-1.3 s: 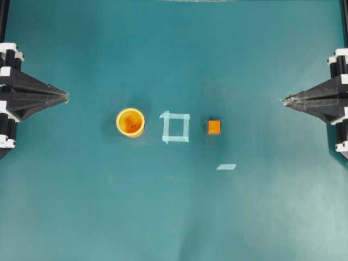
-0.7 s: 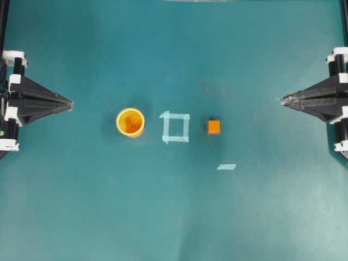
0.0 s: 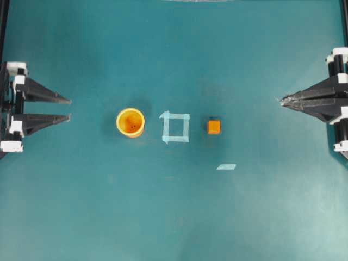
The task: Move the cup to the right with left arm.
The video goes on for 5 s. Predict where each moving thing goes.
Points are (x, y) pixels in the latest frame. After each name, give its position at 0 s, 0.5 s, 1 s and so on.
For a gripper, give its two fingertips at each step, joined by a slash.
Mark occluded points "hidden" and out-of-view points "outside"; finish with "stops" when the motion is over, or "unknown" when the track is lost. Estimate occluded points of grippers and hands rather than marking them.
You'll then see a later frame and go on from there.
orange cup: (130, 122) (130, 122) (130, 122) (130, 122) (134, 123) (137, 123) (139, 122) (142, 120) (150, 117) (173, 116) (205, 114)
left gripper: (71, 102)/(70, 117) (85, 98)/(86, 125) (123, 112)/(123, 141) (125, 111)/(126, 141) (134, 110)/(135, 140) (141, 110)/(143, 140) (143, 109)/(145, 138) (146, 108)/(148, 136) (154, 105)/(155, 134) (177, 103)/(178, 133) (208, 102)/(209, 131)

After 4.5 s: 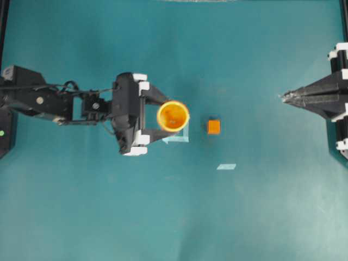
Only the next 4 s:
orange cup: (173, 116) (205, 114) (234, 113) (255, 112) (276, 111) (291, 108) (291, 112) (291, 116) (291, 121)
left gripper: (177, 103)/(178, 133) (207, 102)/(208, 131) (235, 101)/(237, 129) (256, 100)/(258, 128) (276, 99)/(278, 127) (291, 96)/(294, 123) (290, 100)/(294, 127) (290, 104)/(293, 131) (289, 108)/(293, 135)

